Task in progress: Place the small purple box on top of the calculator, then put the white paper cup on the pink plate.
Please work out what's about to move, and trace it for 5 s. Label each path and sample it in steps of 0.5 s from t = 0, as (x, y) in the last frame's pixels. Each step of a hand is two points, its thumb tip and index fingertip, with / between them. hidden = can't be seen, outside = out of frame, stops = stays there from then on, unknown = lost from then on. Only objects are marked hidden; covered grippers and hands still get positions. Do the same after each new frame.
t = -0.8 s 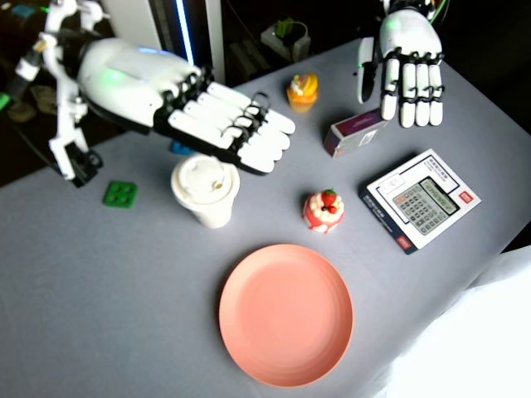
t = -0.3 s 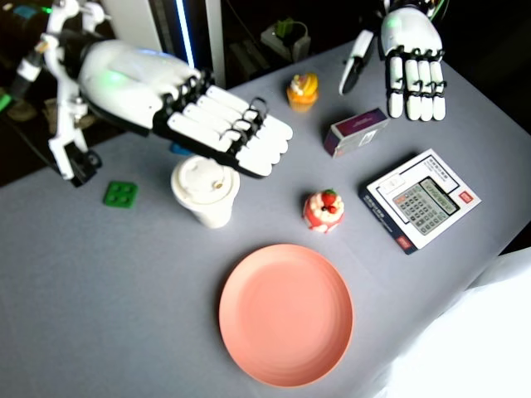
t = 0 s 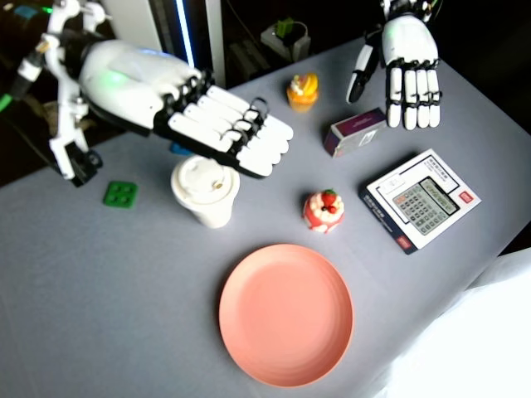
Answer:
small purple box: (356, 133) (355, 132) (360, 120) (408, 132) (430, 156) (442, 180) stops
left robot hand: (227, 134)/(290, 133) (226, 137)/(289, 137) (224, 139)/(287, 140) (226, 141)/(288, 142) (227, 142)/(288, 143) (227, 143)/(288, 144) (227, 143)/(288, 144) (223, 138)/(283, 138) (221, 148)/(271, 154) (219, 159)/(259, 170) (217, 169)/(247, 186)
right robot hand: (350, 101)/(393, 126) (347, 116)/(376, 149) (357, 109)/(374, 141) (400, 119)/(426, 154) (414, 145)/(449, 179) (419, 172)/(460, 206) (414, 163)/(500, 195) (415, 120)/(525, 124) (412, 110)/(512, 108) (409, 100)/(499, 91) (407, 90)/(486, 74)

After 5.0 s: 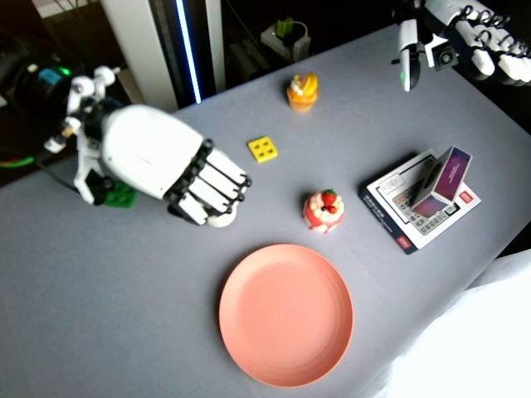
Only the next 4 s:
white paper cup: (208, 189) (235, 226) (261, 262) (288, 298) stops
left robot hand: (217, 169)/(247, 186) (244, 202)/(284, 233) (272, 234)/(320, 281) (299, 267)/(357, 328) (295, 251)/(363, 323) (300, 221)/(368, 302) (281, 181)/(356, 209) (262, 141)/(345, 116) (243, 101)/(334, 23)
right robot hand: (407, 90)/(486, 74) (397, 94)/(469, 83) (388, 98)/(452, 92) (379, 103)/(436, 101) (382, 103)/(439, 100) (381, 103)/(441, 99) (383, 99)/(446, 93) (385, 95)/(450, 88) (387, 90)/(455, 83)

